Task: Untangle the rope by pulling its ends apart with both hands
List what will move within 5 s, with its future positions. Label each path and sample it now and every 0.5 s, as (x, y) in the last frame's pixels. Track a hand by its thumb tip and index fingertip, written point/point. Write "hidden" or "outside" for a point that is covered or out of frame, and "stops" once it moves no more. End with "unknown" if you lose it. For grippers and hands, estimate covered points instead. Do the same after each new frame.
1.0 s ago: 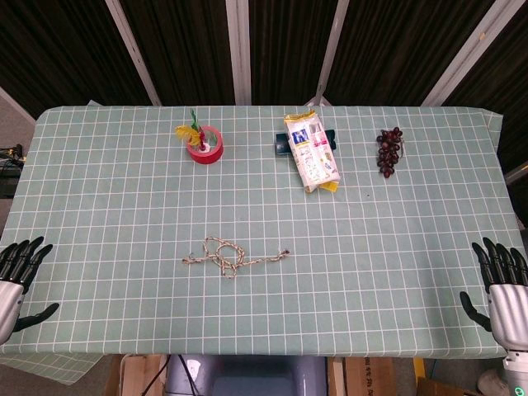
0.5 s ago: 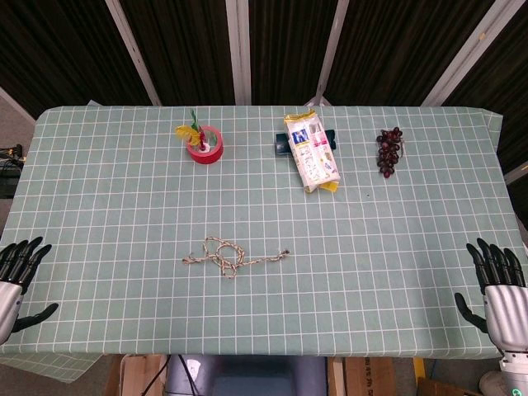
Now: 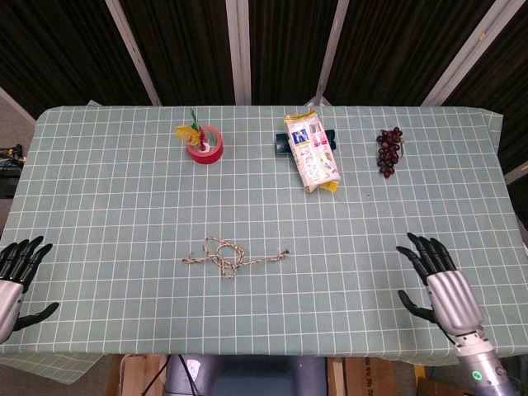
beige braided rope: (232, 257) (232, 257) (232, 257) (232, 257) (232, 257) (232, 258) (232, 258) (233, 257) (240, 258) (243, 259) (245, 260)
left robot hand: (58, 304)/(52, 245) (58, 303)/(52, 244) (58, 302)/(51, 243) (58, 301)/(50, 242) (58, 301)/(50, 241) (58, 300)/(50, 241) (58, 300)/(50, 241) (58, 301)/(51, 242) (93, 293)/(100, 251) (159, 265)/(163, 247) (196, 268)/(198, 258)
right robot hand: (400, 291)/(397, 247) (321, 280)/(314, 256) (294, 270)/(290, 253) (282, 269)/(278, 254) (274, 268)/(271, 255) (269, 266)/(268, 258) (270, 264)/(270, 260) (276, 260)/(276, 256) (281, 263)/(281, 259) (284, 266)/(284, 262) (287, 265)/(287, 261)

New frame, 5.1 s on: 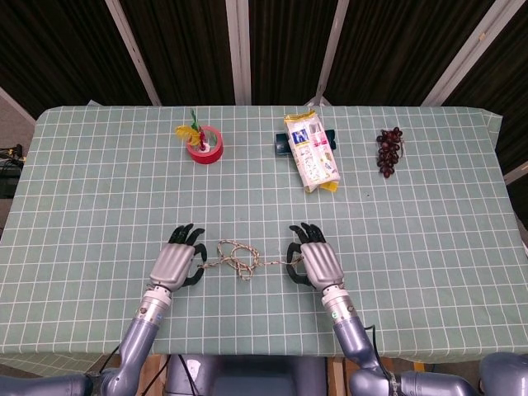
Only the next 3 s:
beige braided rope: (246, 260) (247, 260) (248, 259) (241, 256) (245, 250) (254, 243) (264, 245)
left robot hand: (203, 268)/(205, 260) (208, 267)/(210, 263) (196, 262)/(197, 257) (149, 244)/(150, 240) (114, 246)/(115, 241) (101, 248)/(101, 244) (104, 253)/(104, 249)
right robot hand: (288, 265)/(288, 261) (290, 264)/(290, 260) (299, 259)/(299, 255) (334, 248)/(335, 244) (371, 243)/(372, 239) (400, 237)/(401, 233) (413, 238)/(415, 234)

